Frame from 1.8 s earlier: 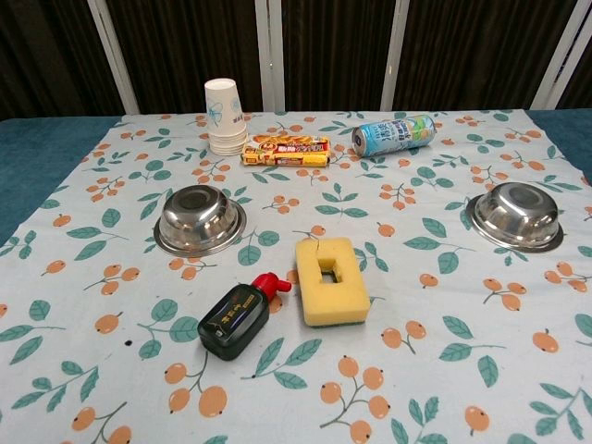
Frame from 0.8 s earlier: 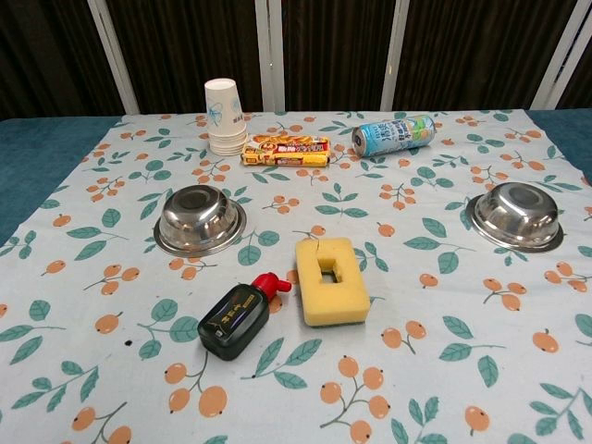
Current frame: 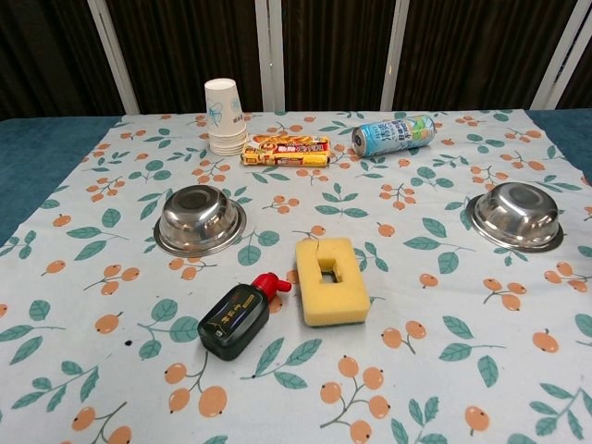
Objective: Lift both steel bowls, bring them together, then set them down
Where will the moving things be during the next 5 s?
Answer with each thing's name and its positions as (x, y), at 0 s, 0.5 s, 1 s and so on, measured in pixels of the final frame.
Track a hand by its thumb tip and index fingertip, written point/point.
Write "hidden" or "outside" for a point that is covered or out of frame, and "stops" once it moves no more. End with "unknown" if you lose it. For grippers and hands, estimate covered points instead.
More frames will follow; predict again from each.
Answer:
steel bowl: (515, 217) (515, 217) (515, 217) (516, 220) (519, 223) (528, 224) (531, 226) (528, 222) (533, 198) (566, 164) (590, 137)
left hand: outside outside outside outside outside outside outside outside outside (43, 194)/(68, 124) (140, 229)/(181, 160)
right hand: outside (516, 247)/(479, 169) (494, 230)/(464, 164) (501, 236)/(472, 174) (509, 241)/(480, 183) (520, 244)/(488, 187) (525, 249)/(490, 197) (520, 244)/(490, 197) (527, 221)/(496, 172) (564, 188)/(532, 138) (590, 168)/(564, 118)

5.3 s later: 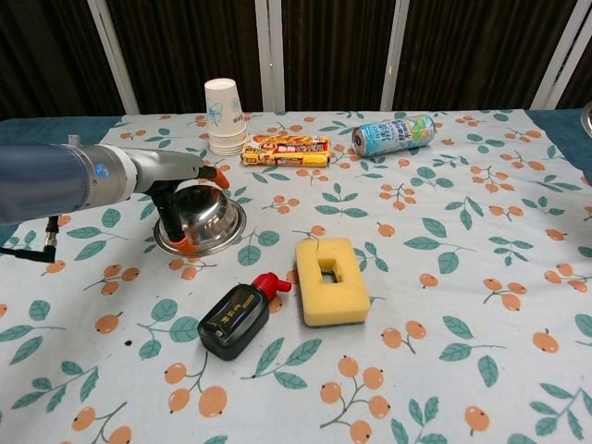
steel bowl: (200, 221) (202, 222) (205, 224) (208, 220) (225, 163) (228, 81) (224, 62) (258, 82) (291, 89) (304, 84) (302, 77)
steel bowl: (590, 123) hidden hidden hidden (578, 78) (531, 49) (474, 47) (436, 61) (399, 73) (363, 72) (338, 52)
left hand: (191, 252)/(227, 186) (208, 252)/(240, 190) (218, 253)/(244, 199) (225, 246)/(245, 198) (246, 174)/(253, 128) (246, 73)/(243, 28) (236, 46)/(226, 7) (271, 66)/(258, 28) (306, 75)/(292, 32) (321, 72)/(306, 25) (319, 64)/(304, 16)
right hand: outside outside outside outside outside (518, 52)/(505, 7) (461, 35)/(478, 1) (423, 47)/(439, 10) (383, 58)/(404, 24) (344, 56)/(369, 22) (316, 29)/(347, 1)

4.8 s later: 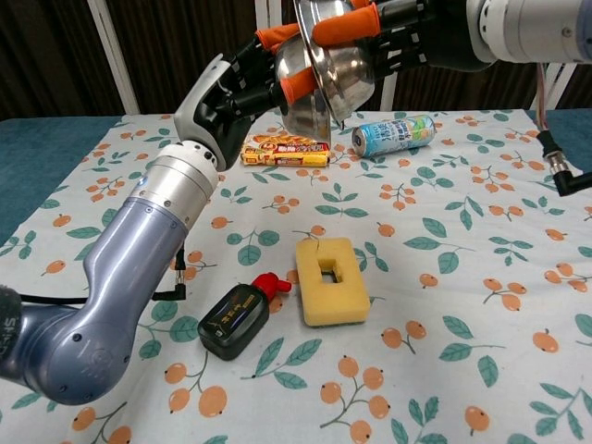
steel bowl: (304, 85) (298, 66) (258, 42) (258, 49) (285, 67) (248, 203) (201, 254) (182, 275) stops
steel bowl: (337, 54) (340, 50) (379, 40) (341, 50) (323, 44) (381, 41) (427, 63) (461, 103) (485, 154) (492, 199) (483, 214)
left hand: (320, 73)/(306, 26) (316, 50)/(300, 0) (273, 18)/(254, 0) (277, 27)/(259, 0) (304, 53)/(282, 0) (282, 7)/(259, 0) (209, 38)/(209, 0) (116, 92)/(139, 24) (30, 148)/(66, 70) (1, 172)/(32, 95) (0, 173)/(29, 96)
right hand: (314, 33)/(346, 2) (317, 22)/(350, 0) (360, 8)/(387, 0) (320, 11)/(350, 0) (292, 0)/(328, 0) (357, 26)/(375, 0) (407, 71)/(404, 26) (447, 124)/(426, 73) (474, 177)/(446, 130) (481, 220)/(454, 176) (477, 223)/(447, 169)

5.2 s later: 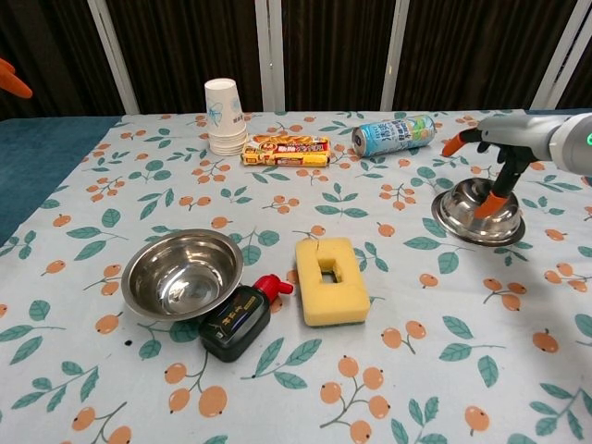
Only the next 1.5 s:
left hand: (0, 171)/(31, 94) (0, 165)/(0, 87) outside outside
right hand: (475, 215)/(443, 154) (536, 170)/(512, 103) (590, 139)/(588, 70) outside

